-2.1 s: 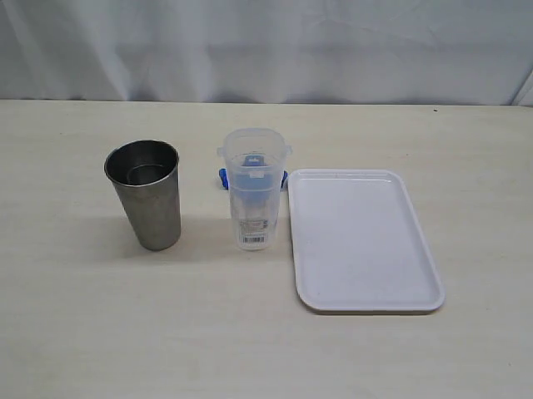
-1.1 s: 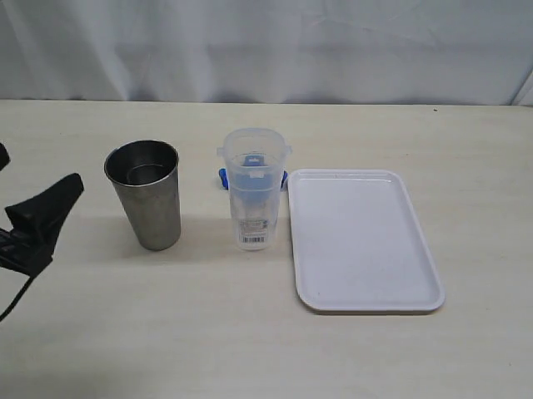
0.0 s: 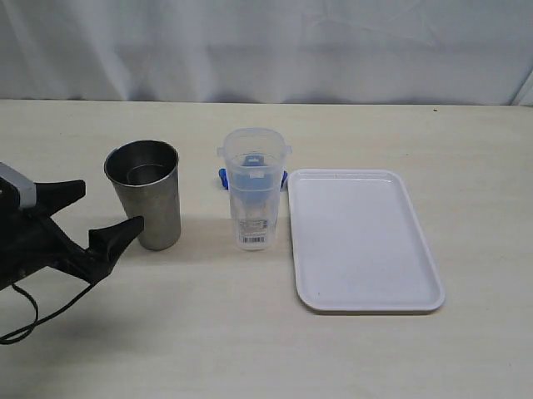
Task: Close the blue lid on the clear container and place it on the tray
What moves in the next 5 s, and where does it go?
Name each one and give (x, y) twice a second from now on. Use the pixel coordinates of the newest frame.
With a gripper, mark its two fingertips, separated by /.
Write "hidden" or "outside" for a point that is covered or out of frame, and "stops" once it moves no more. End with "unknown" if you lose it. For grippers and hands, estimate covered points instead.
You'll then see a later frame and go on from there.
steel cup: (146, 193) (146, 193) (146, 193) (146, 193) (146, 192) (150, 191) (154, 190) (160, 195) (156, 185) (149, 122) (172, 98)
robot's left gripper: (88, 186)/(142, 221) (116, 191)/(162, 226) (121, 180)/(165, 215) (125, 169)/(169, 205) (132, 166)/(174, 201) (157, 149)/(197, 189) (159, 161)/(191, 193) (166, 165)/(196, 198) (163, 155)/(194, 188) (155, 94)/(190, 125) (177, 70)/(213, 101)

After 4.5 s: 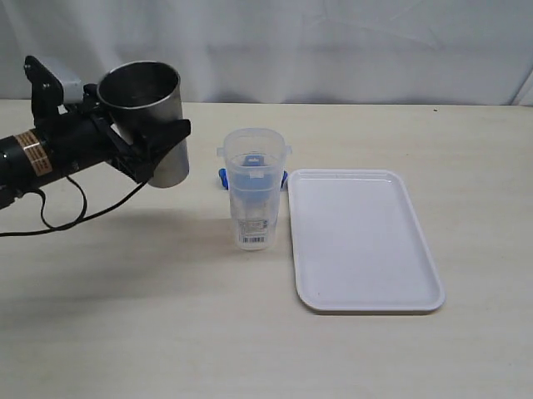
steel cup: (149, 122) (172, 98) (191, 90) (203, 104) (204, 102) (206, 99) (208, 93) (211, 81) (215, 78) (223, 90) (226, 89)
robot's left gripper: (155, 94)/(190, 125) (177, 70)/(213, 101) (196, 62)/(231, 97) (209, 77)/(239, 118) (212, 77)/(238, 124) (213, 75)/(237, 127) (206, 65)/(235, 113) (208, 60)/(239, 106) (221, 57)/(249, 109) (229, 60)/(248, 118) (231, 58)/(246, 120)

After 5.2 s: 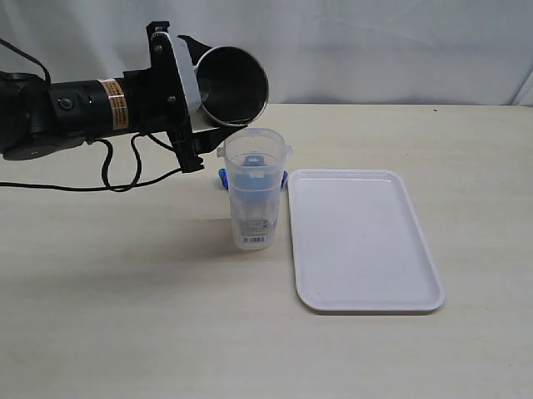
steel cup: (227, 88) (227, 88) (226, 89) (226, 90) (226, 90) (226, 90) (224, 91) (220, 91) (178, 88) (110, 83) (109, 93)
robot's left gripper: (232, 58)/(245, 120) (232, 59)/(243, 121) (230, 60)/(240, 122) (230, 59)/(239, 122) (230, 59)/(239, 121) (230, 59)/(238, 121) (231, 59)/(236, 121) (228, 58)/(238, 120) (190, 57)/(228, 96) (95, 49)/(144, 63) (99, 64)/(143, 73)

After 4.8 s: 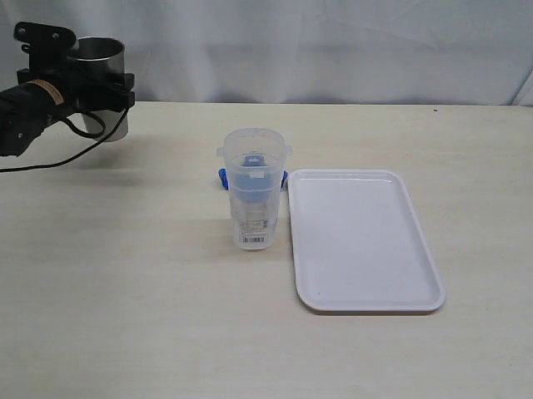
steel cup: (101, 87) (122, 101) (129, 100) (128, 101) stops
robot's left gripper: (89, 66)/(135, 77) (111, 81)/(152, 87) (120, 79)/(160, 90) (120, 81)/(159, 91) (120, 83)/(159, 93) (118, 85)/(158, 95) (110, 99)/(160, 111) (109, 120)/(159, 130) (94, 154)/(147, 162) (40, 100)/(108, 110) outside/(59, 167)

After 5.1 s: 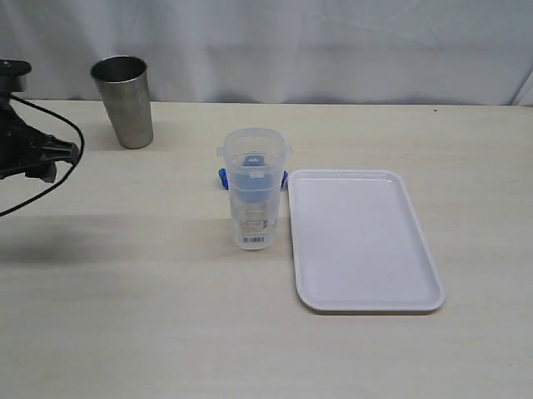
blue lid: (253, 178) (253, 178) (253, 178) (253, 178) (253, 178) (253, 178) (253, 178) (250, 175) (242, 167) (235, 159) (226, 138)
robot's left gripper: (10, 169)/(59, 174) (87, 154)/(124, 153) (142, 172)/(173, 163) (199, 174)/(225, 167) (203, 174)/(229, 165) (204, 176)/(229, 166) (212, 174)/(235, 163) (222, 170)/(227, 168) (224, 163)/(225, 163) (221, 149)/(222, 149) (212, 113)/(213, 113)

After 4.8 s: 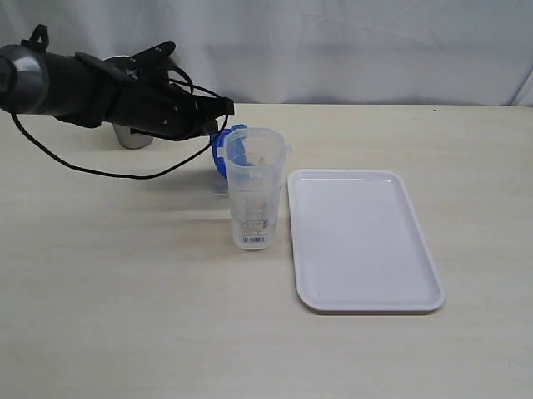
blue lid: (230, 154) (219, 115) (229, 83) (249, 57) (229, 37) (208, 18) hidden hidden hidden hidden hidden
robot's left gripper: (216, 124)/(217, 124) (208, 91)/(209, 91) (195, 32)/(197, 32) (240, 19)/(242, 20) (226, 19)/(227, 20) outside (264, 59)/(264, 61) (271, 53)/(271, 55) (271, 64)/(272, 66) (293, 70)/(293, 72) (295, 56)/(295, 58)

